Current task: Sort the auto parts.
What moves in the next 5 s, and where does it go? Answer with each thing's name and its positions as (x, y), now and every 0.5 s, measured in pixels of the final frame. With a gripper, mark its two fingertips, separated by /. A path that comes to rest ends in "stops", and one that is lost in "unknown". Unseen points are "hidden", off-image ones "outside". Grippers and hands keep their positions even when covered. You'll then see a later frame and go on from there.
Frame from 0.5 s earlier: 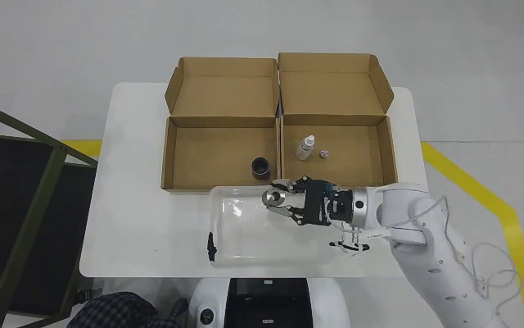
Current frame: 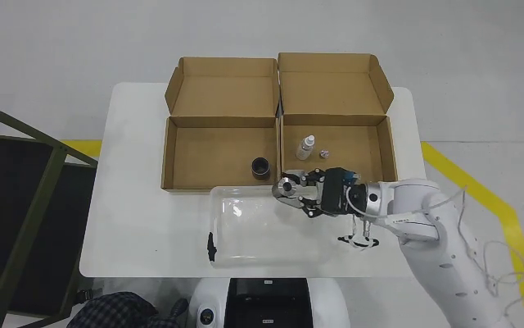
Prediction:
silver metal cylindrical part: (285, 188) (278, 186) (271, 184) (260, 159) hidden hidden hidden hidden (259, 143) stops
robot's right gripper: (277, 197)/(281, 178) (276, 197)/(280, 178) (263, 193)/(267, 175) (253, 167)/(258, 150) (248, 144)/(255, 130) (251, 144)/(257, 131) (252, 145)/(259, 133) (250, 148)/(260, 129) (239, 156)/(249, 130) (270, 173)/(294, 125) (320, 177)/(358, 130)

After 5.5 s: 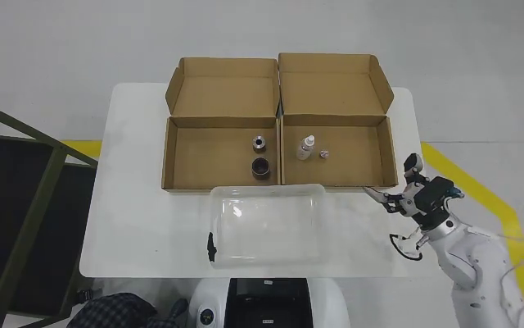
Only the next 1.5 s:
robot's right gripper: (362, 190)/(405, 154) (377, 201)/(421, 171) stops

